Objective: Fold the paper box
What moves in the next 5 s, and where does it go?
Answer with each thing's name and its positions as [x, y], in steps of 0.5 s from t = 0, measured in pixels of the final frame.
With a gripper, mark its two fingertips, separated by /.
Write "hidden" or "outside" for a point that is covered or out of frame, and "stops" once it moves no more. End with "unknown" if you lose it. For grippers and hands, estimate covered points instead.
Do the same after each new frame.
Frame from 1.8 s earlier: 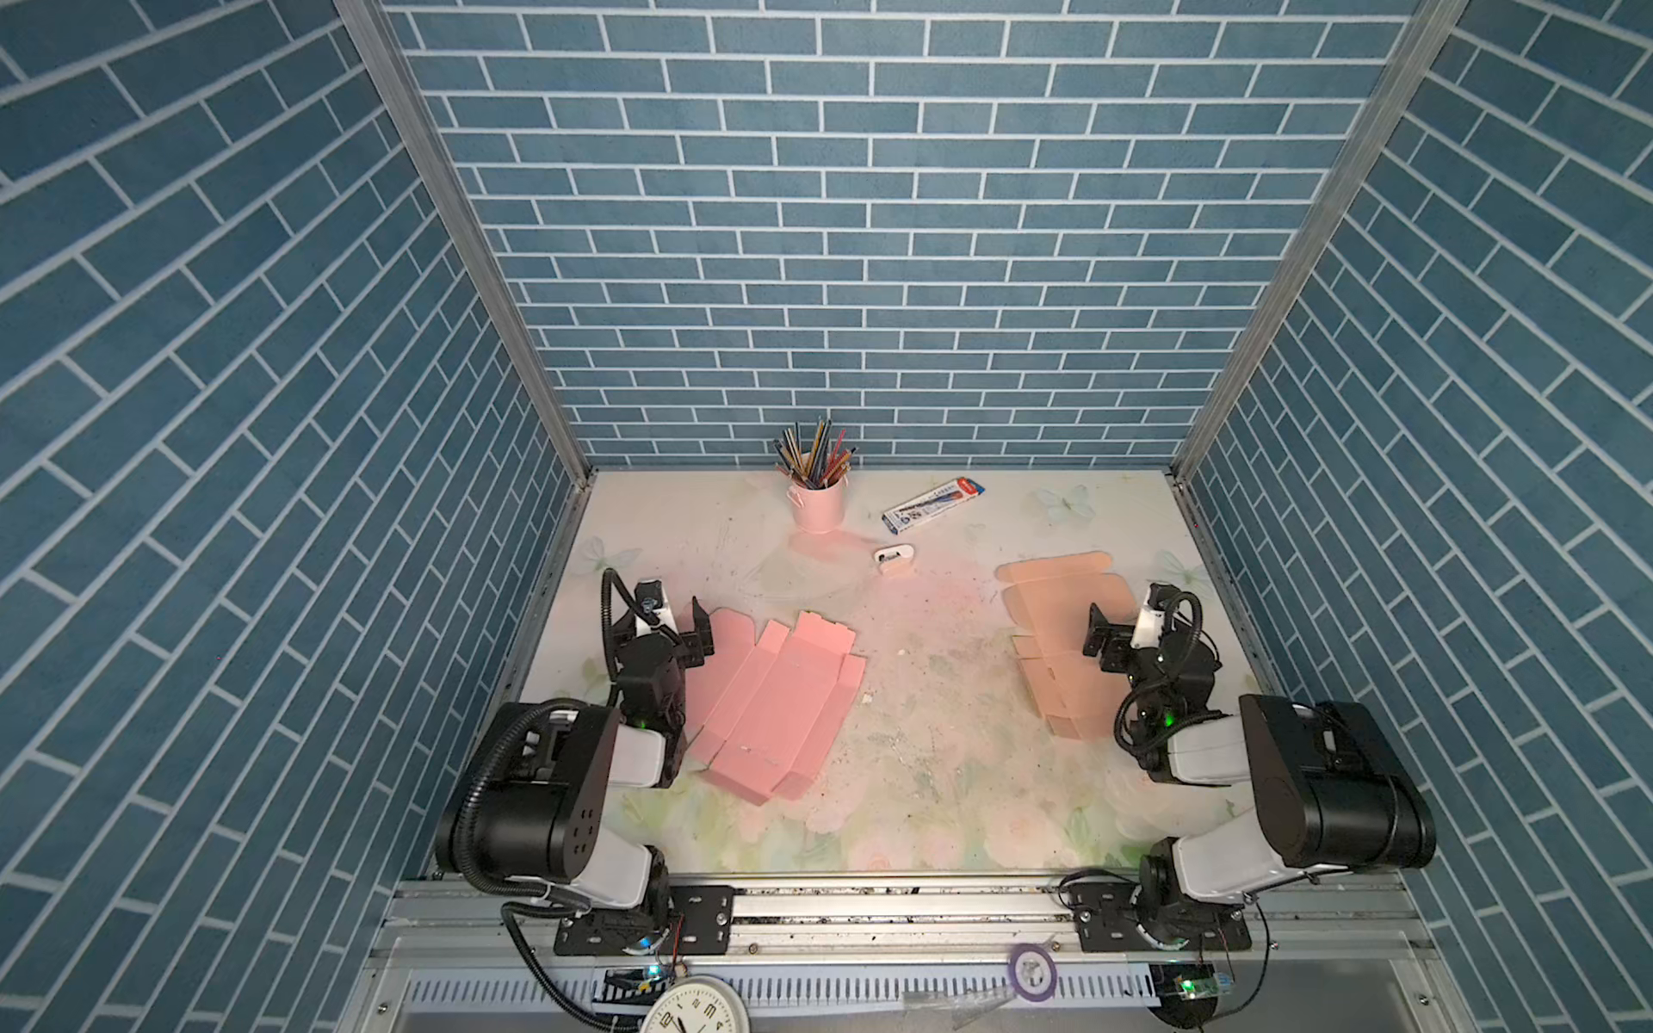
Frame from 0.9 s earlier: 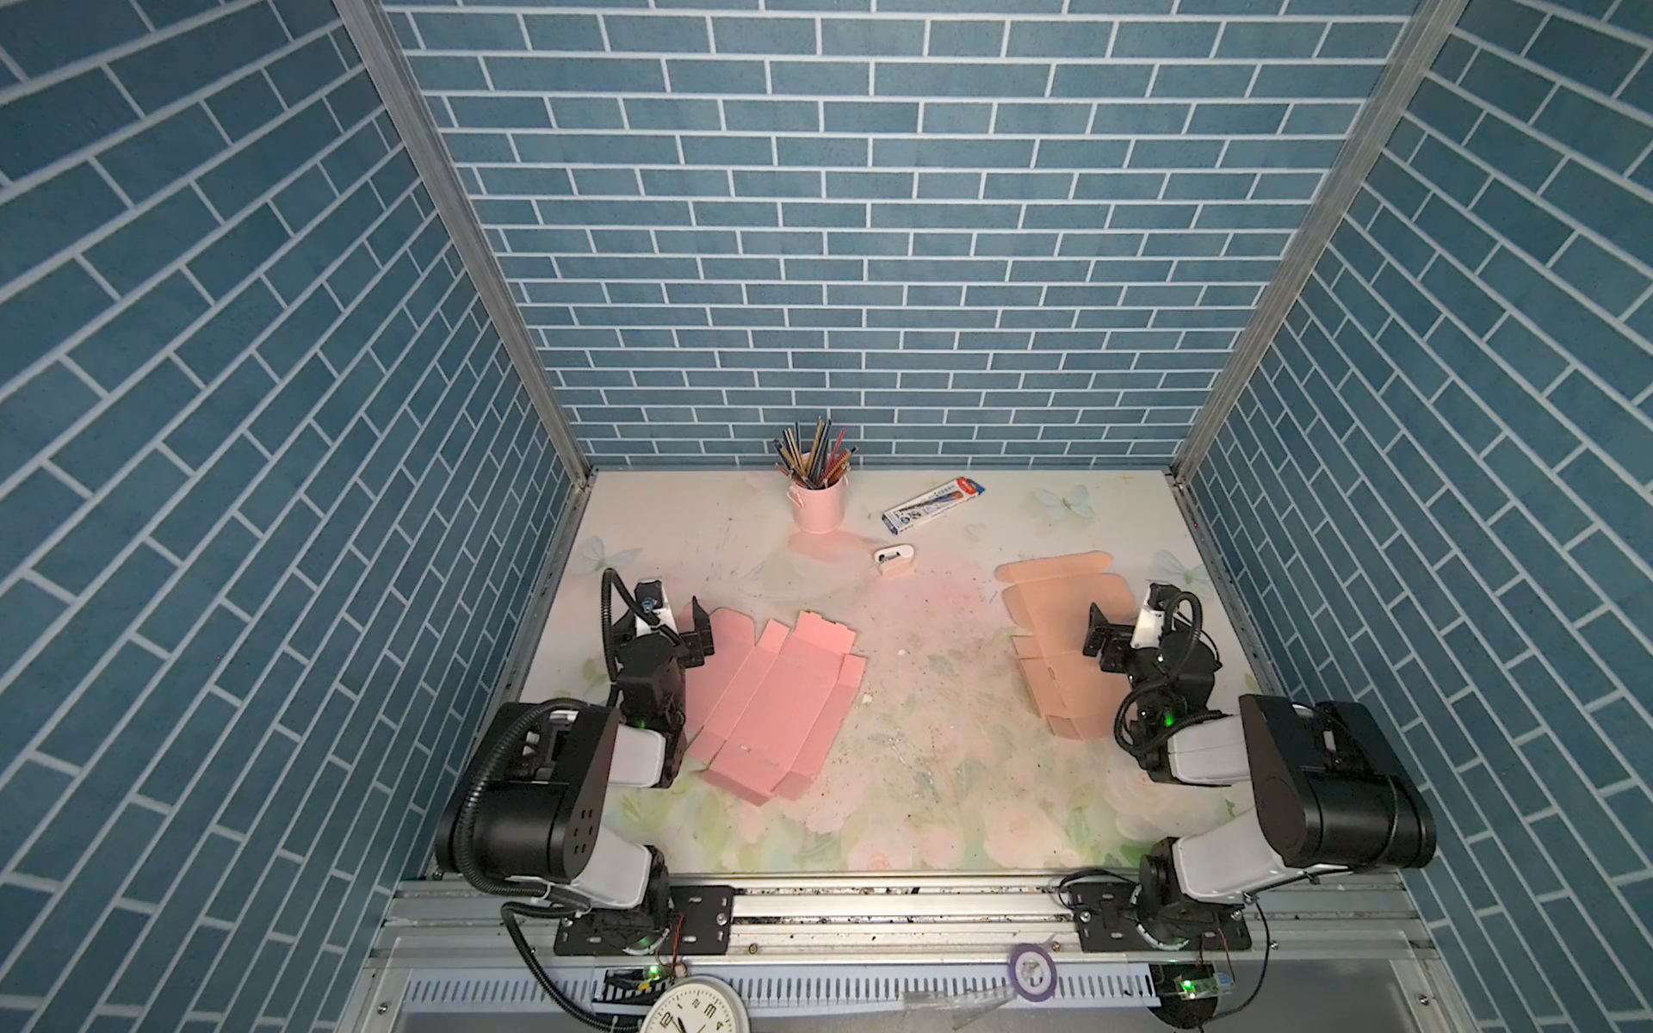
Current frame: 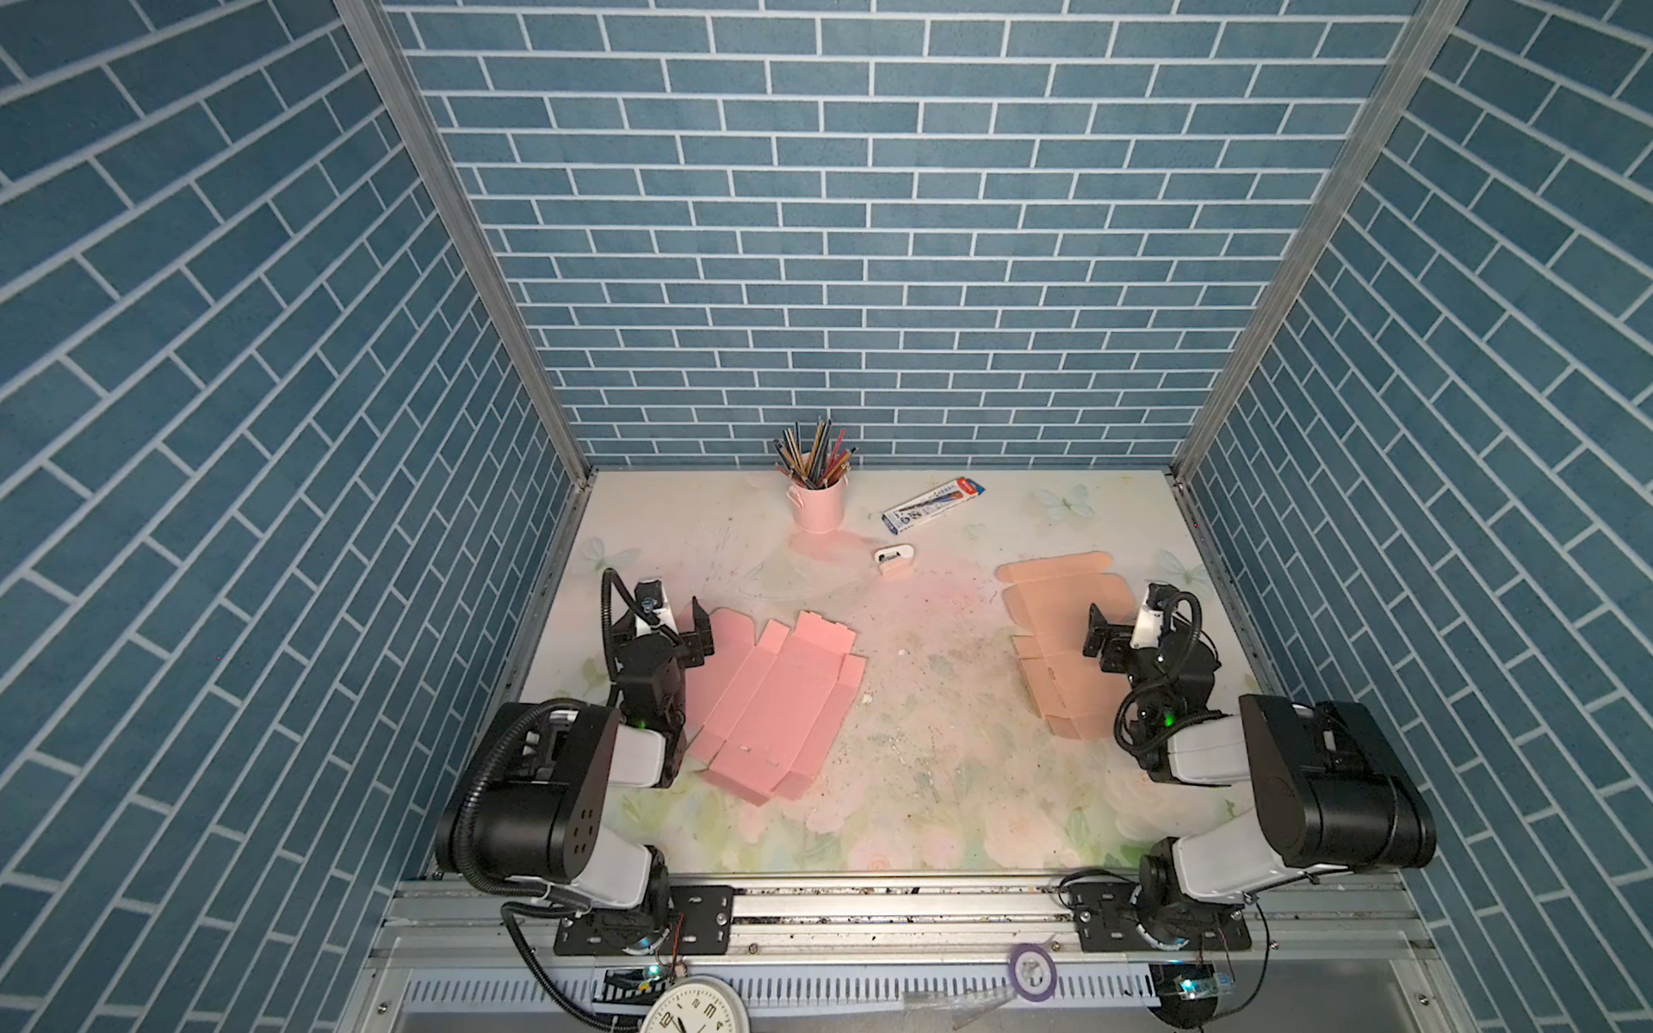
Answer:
pink paper box blank: [757, 697] [757, 697] [757, 697] [757, 697] [757, 697] [757, 697] [757, 697] [757, 697] [768, 699] [788, 701] [806, 704]
robot's left gripper: [636, 608]/[693, 601] [636, 608]/[693, 601] [636, 608]/[693, 600] [634, 595]/[693, 587] [673, 568]/[731, 559] [744, 603]/[791, 592] [755, 641]/[800, 630] [741, 699]/[789, 685] [753, 705]/[800, 693] [789, 712]/[835, 701] [815, 714]/[860, 704]
robot's right gripper: [1095, 607]/[1158, 612] [1095, 607]/[1158, 612] [1095, 607]/[1158, 612] [1097, 599]/[1160, 601] [1094, 575]/[1158, 583] [996, 609]/[1053, 612] [920, 654]/[974, 652] [908, 663]/[958, 662] [916, 676]/[967, 675] stops

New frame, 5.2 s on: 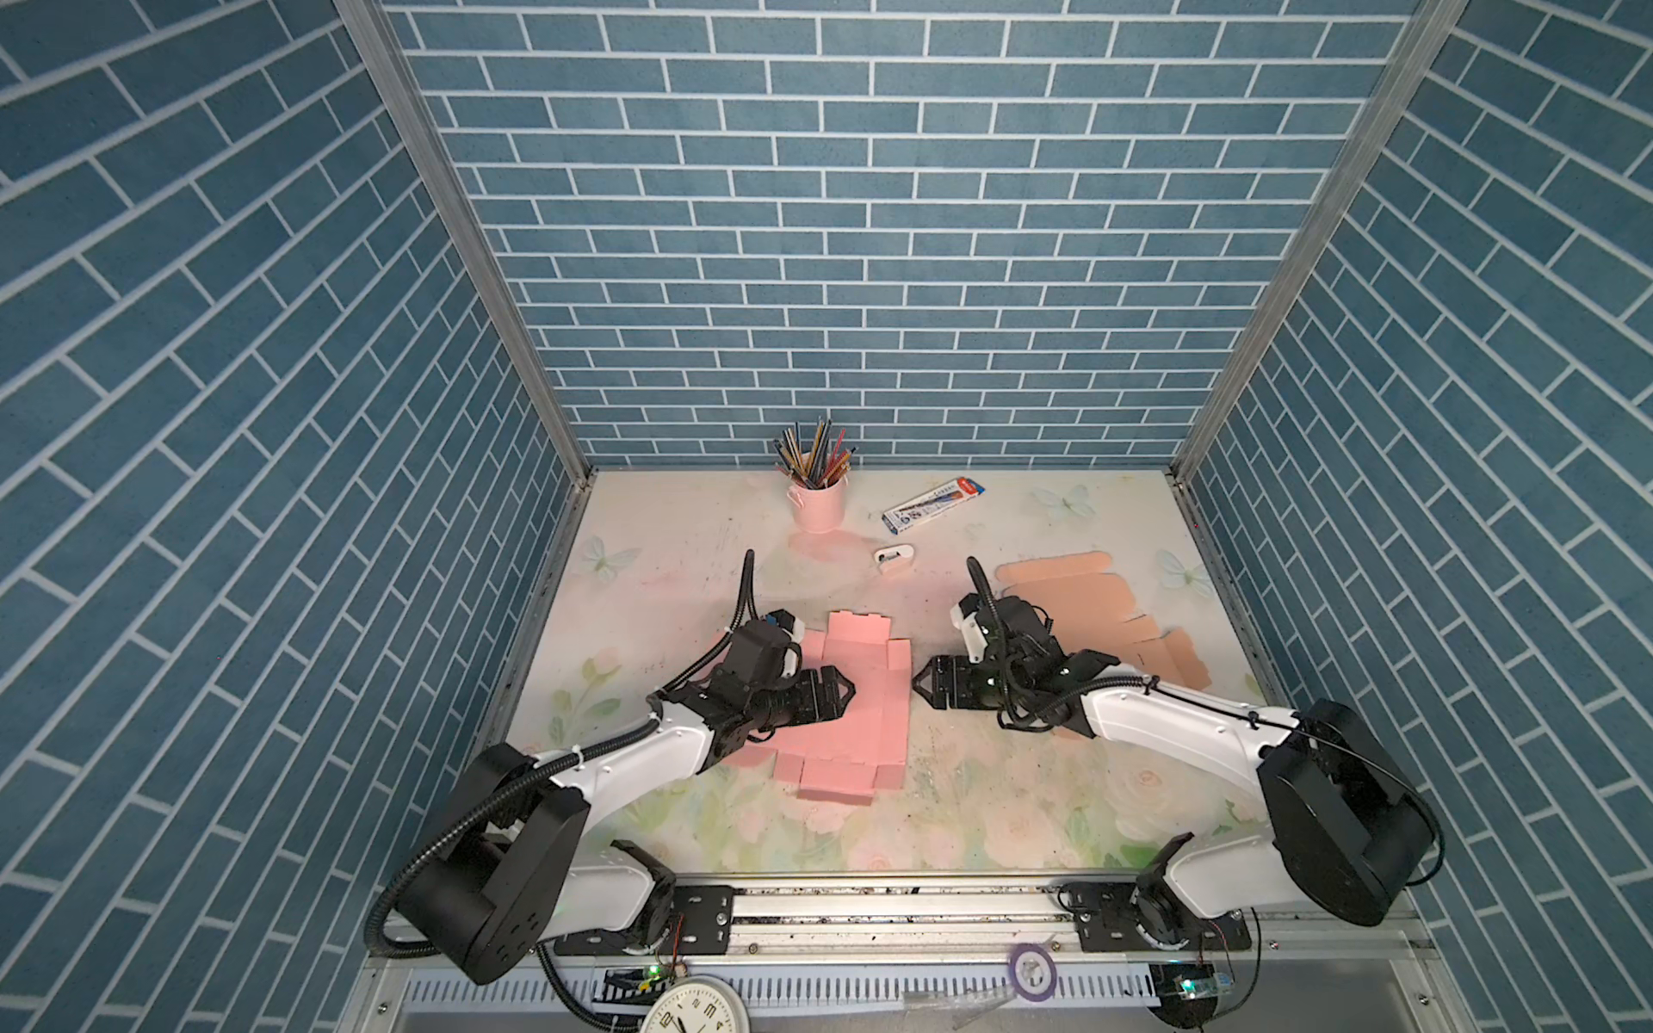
robot's left gripper: [808, 698]/[853, 690] [798, 706]/[842, 701] [802, 716]/[843, 711] [812, 721]/[851, 717] [812, 722]/[850, 718] [810, 726]/[848, 723] [804, 724]/[843, 721] [796, 721]/[834, 716] stops
robot's right gripper: [915, 683]/[955, 685] [912, 692]/[944, 695] [903, 700]/[929, 703] [892, 695]/[912, 698] [885, 690]/[900, 692] [887, 688]/[892, 689] [902, 652]/[907, 653] [905, 681]/[919, 683] [898, 686]/[907, 688] stops

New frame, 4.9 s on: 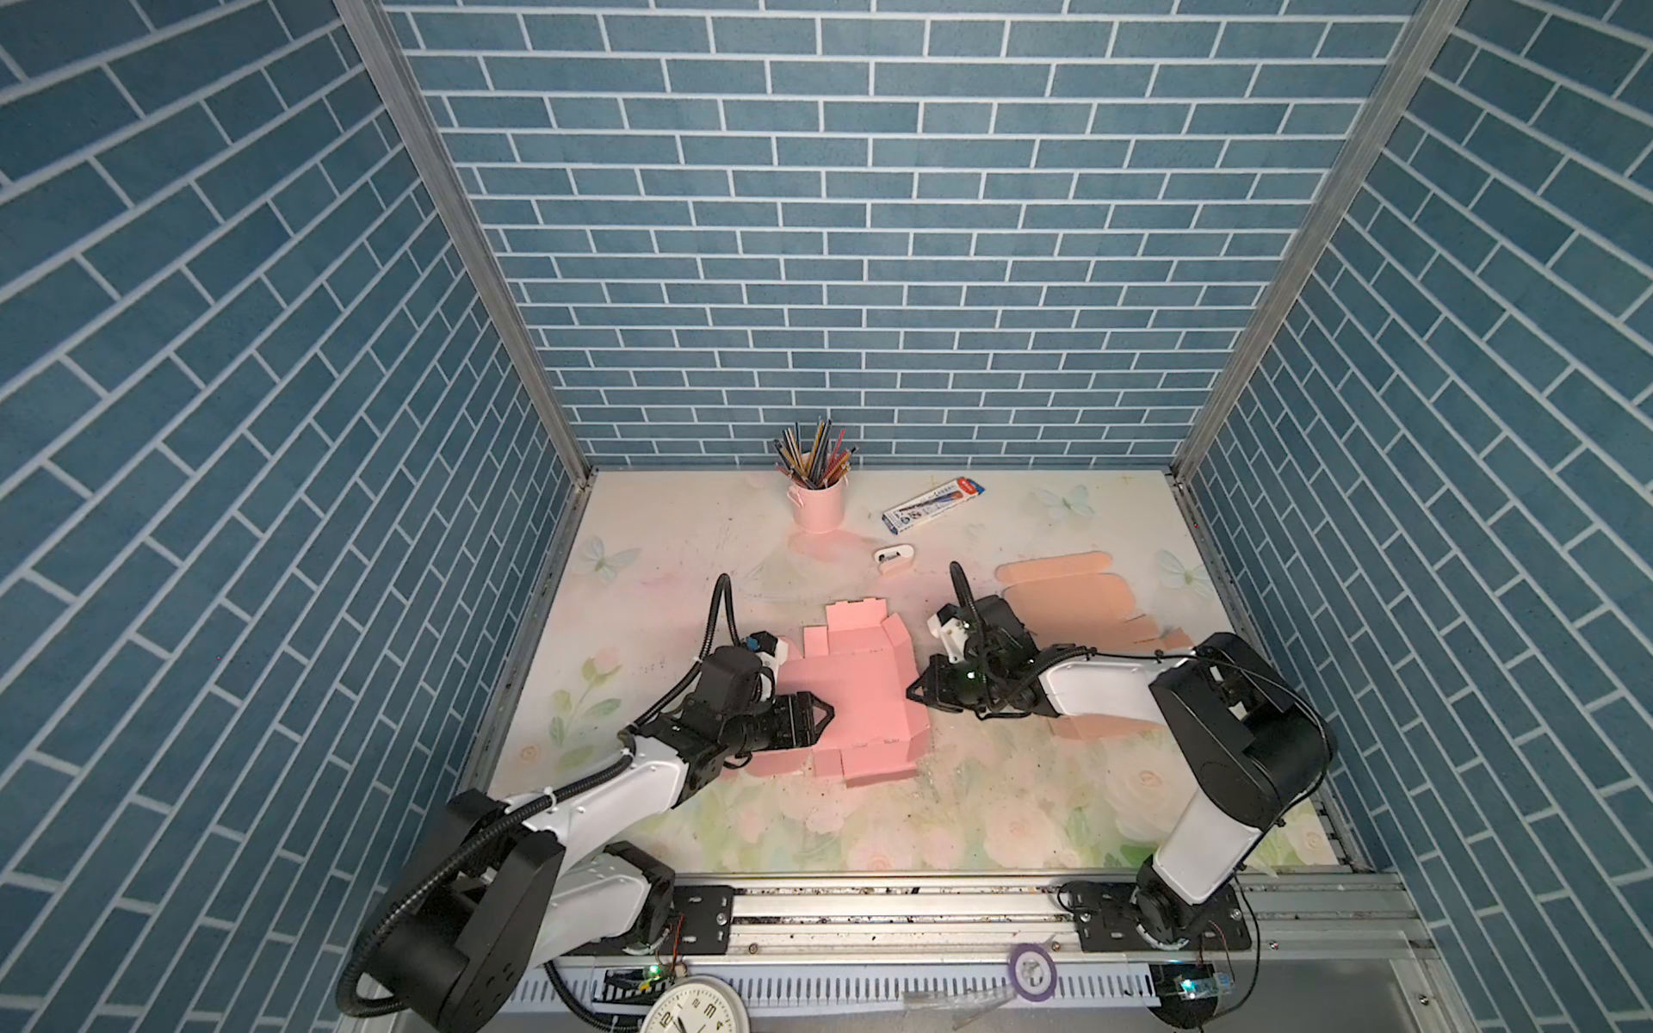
robot's left gripper: [796, 717]/[832, 713] [841, 663]/[842, 663] [863, 618]/[863, 618] [877, 599]/[878, 599] [879, 612]/[879, 612] [884, 646]/[884, 646] [855, 641]/[856, 641] [798, 640]/[832, 637] [805, 653]/[837, 651] [812, 660]/[838, 659] [820, 676]/[843, 675]

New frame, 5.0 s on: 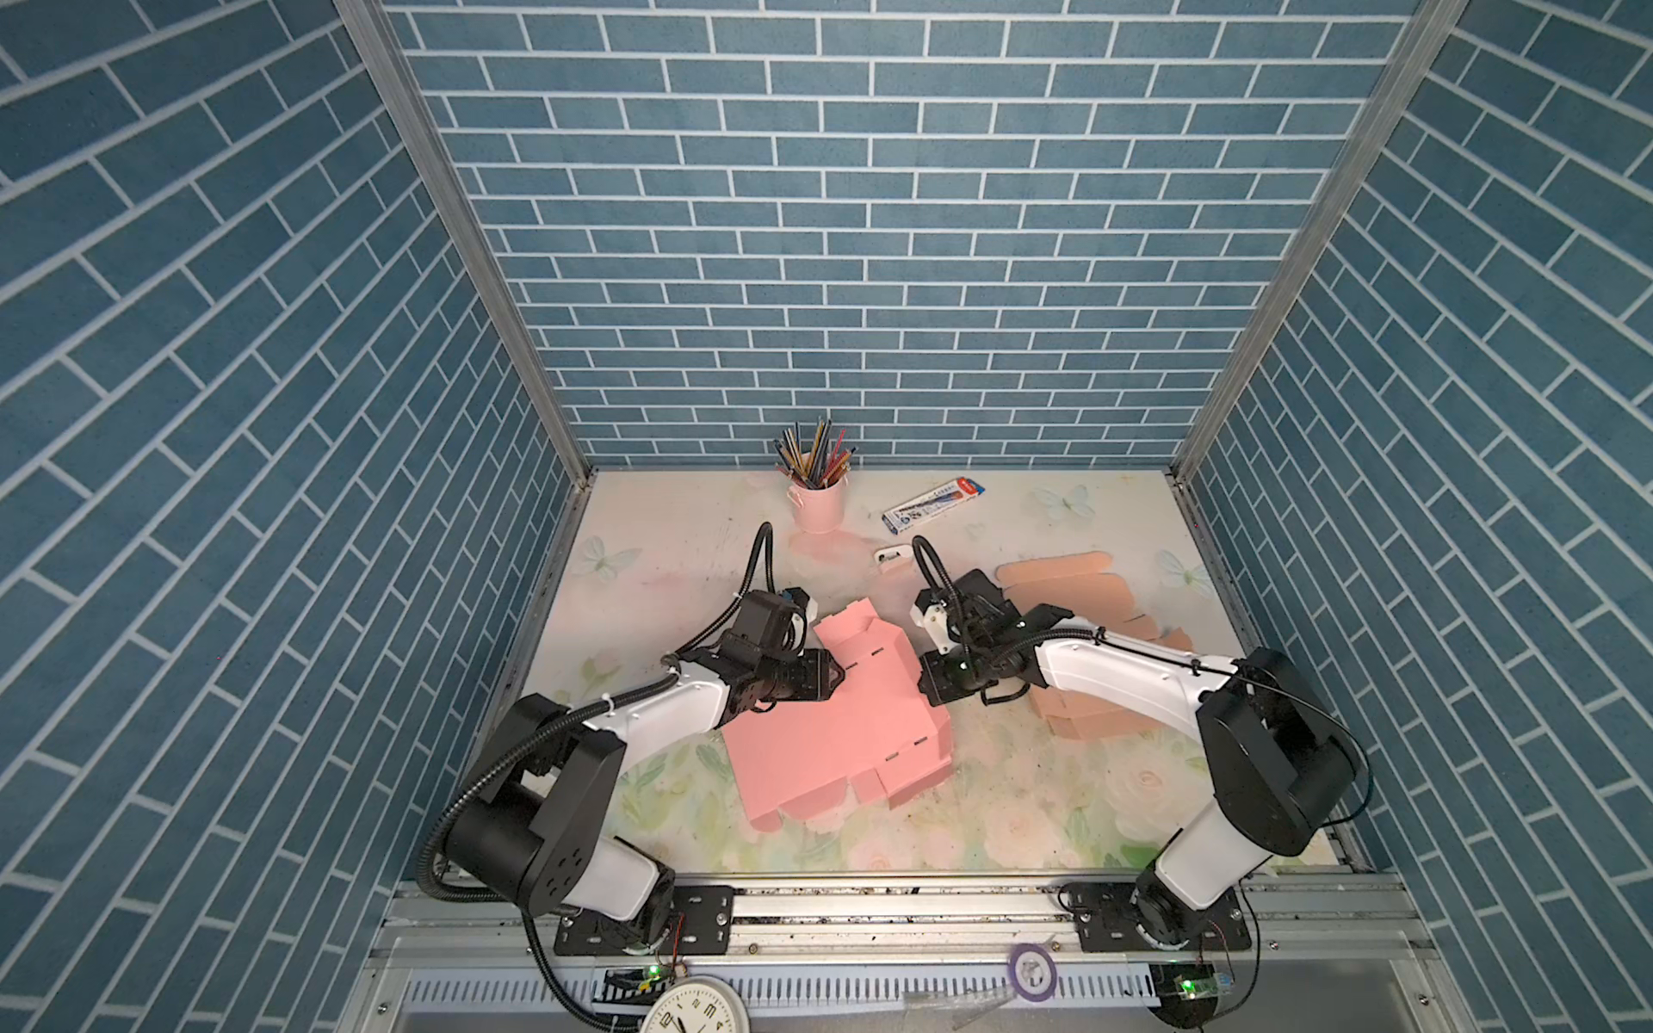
pink paper box blank: [837, 726] [858, 723] [881, 718] [884, 722] [886, 725] [887, 730] [891, 737] [897, 745] [901, 746] stops
robot's left gripper: [820, 676]/[843, 675] [806, 638]/[828, 636] [779, 617]/[799, 611] [794, 612]/[814, 607] [815, 622]/[834, 617] [816, 632]/[836, 628] [828, 645]/[848, 643] [822, 674]/[843, 673] [818, 699]/[841, 701] [828, 701]/[850, 709] [835, 696]/[856, 708]
robot's right gripper: [920, 688]/[921, 687] [932, 678]/[933, 677] [940, 656]/[941, 655] [934, 654]/[934, 653] [929, 646]/[929, 645] [922, 649]/[922, 648] [922, 654]/[922, 653] [914, 658]/[914, 658] [914, 664]/[914, 663] [910, 674]/[910, 673] [908, 682]/[908, 681]

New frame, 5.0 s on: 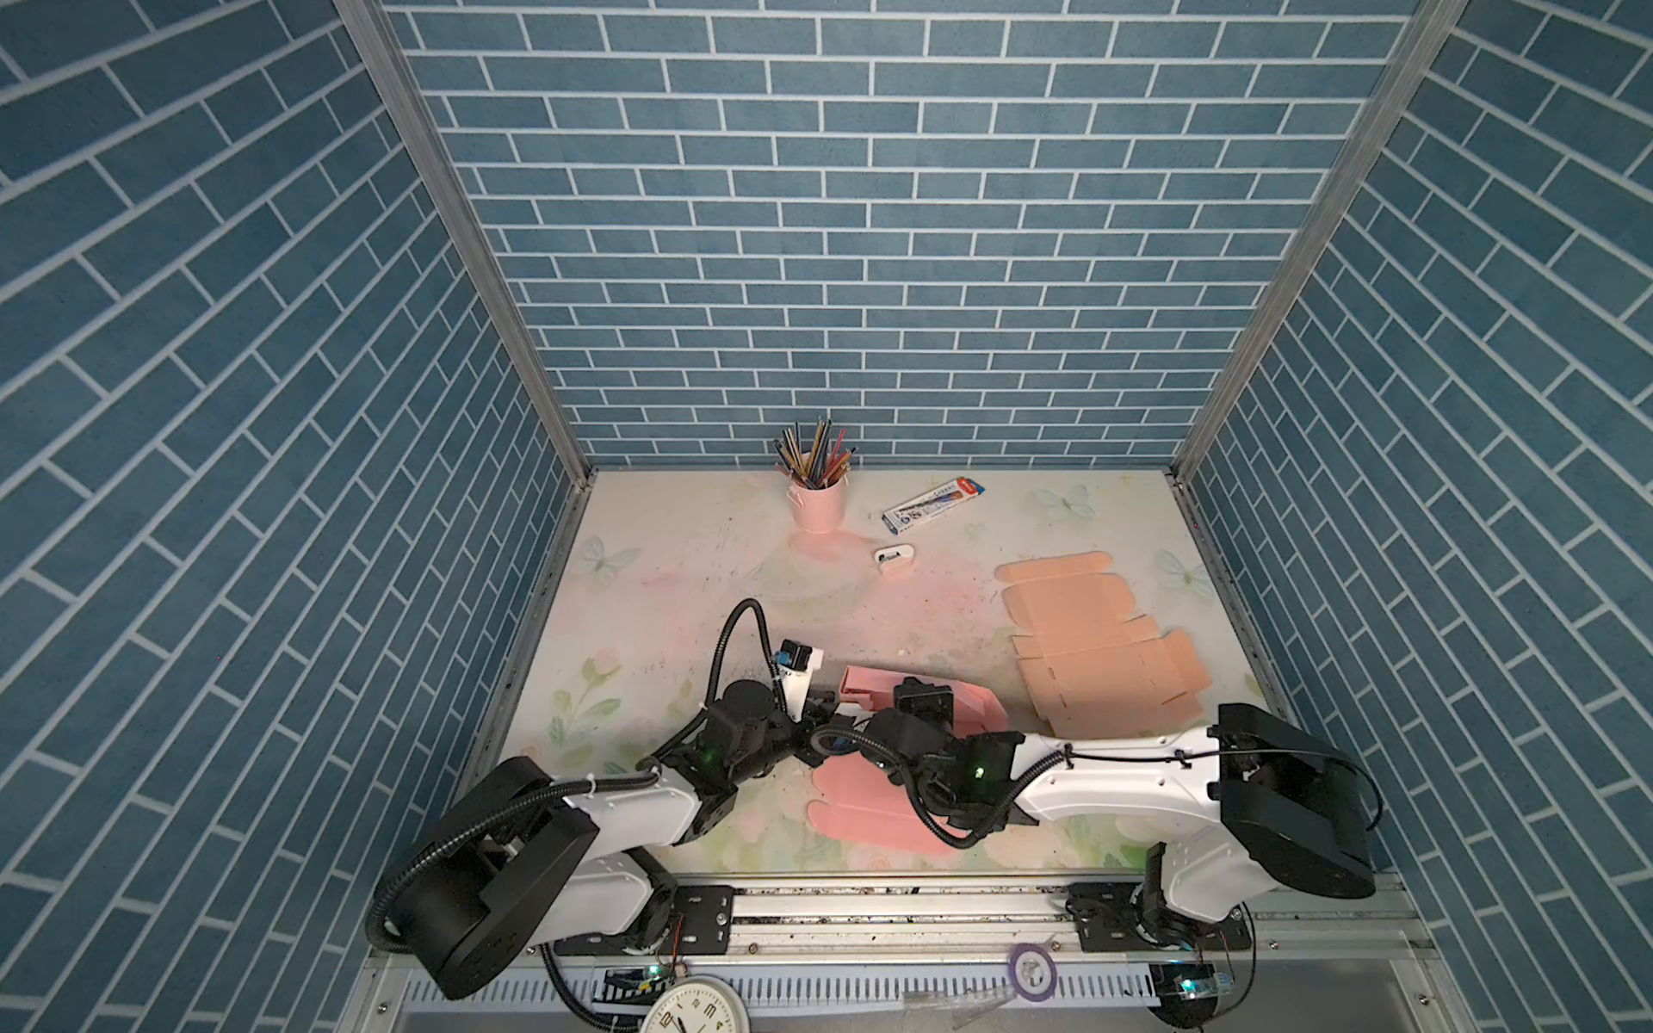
pink paper box blank: [899, 759] [896, 767] [887, 776] [881, 782] [881, 782] [881, 784] [883, 789] [882, 793] stops
robot's right gripper: [908, 682]/[908, 681] [910, 688]/[910, 688] [915, 701]/[916, 692] [888, 727]/[900, 692] [851, 714]/[880, 685] [890, 680]/[919, 666] [889, 699]/[915, 688] [879, 711]/[903, 701] [888, 732]/[908, 724] stops

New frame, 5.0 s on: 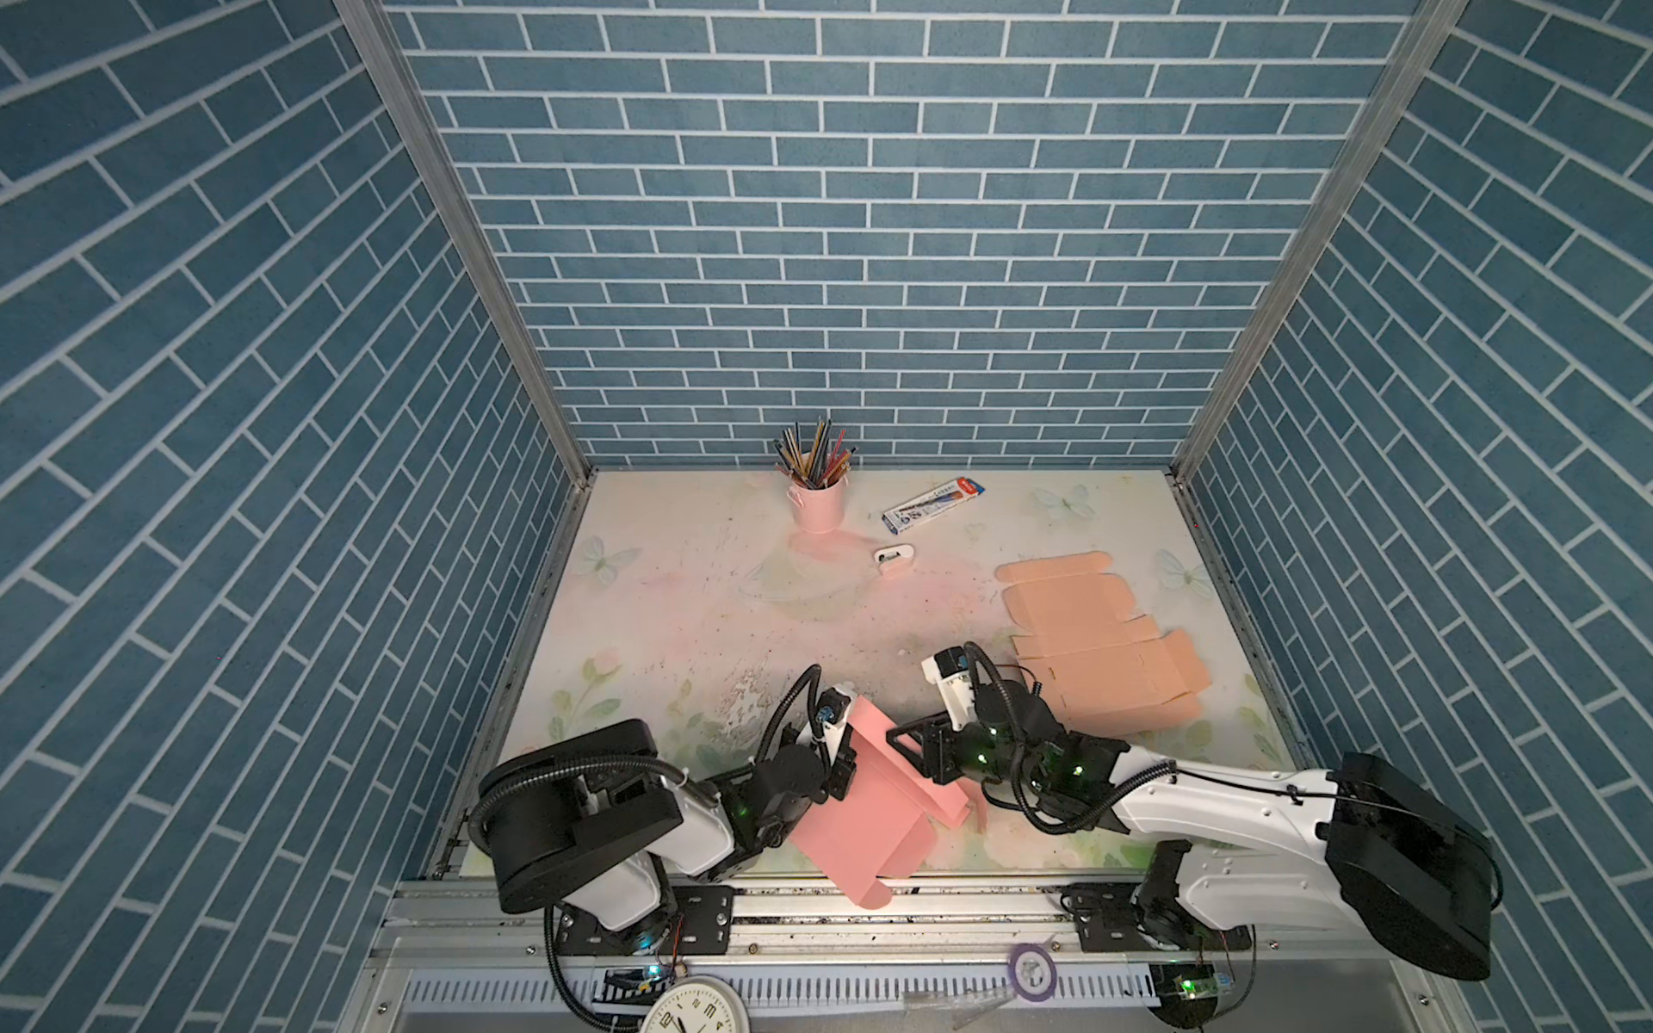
robot's left gripper: [849, 714]/[856, 718] [848, 714]/[861, 722] [853, 717]/[860, 722] [855, 717]/[862, 722] [856, 708]/[865, 713] [856, 714]/[862, 717] [855, 711]/[862, 716] [848, 706]/[855, 710] [835, 687]/[840, 689] stops
robot's right gripper: [888, 738]/[902, 733] [890, 739]/[907, 734] [891, 738]/[907, 733] [893, 736]/[909, 731] [893, 736]/[910, 732] [893, 741]/[909, 737] [898, 741]/[918, 736] [921, 720]/[943, 711] [931, 724]/[941, 720] [957, 719]/[958, 719] [954, 721]/[955, 720]

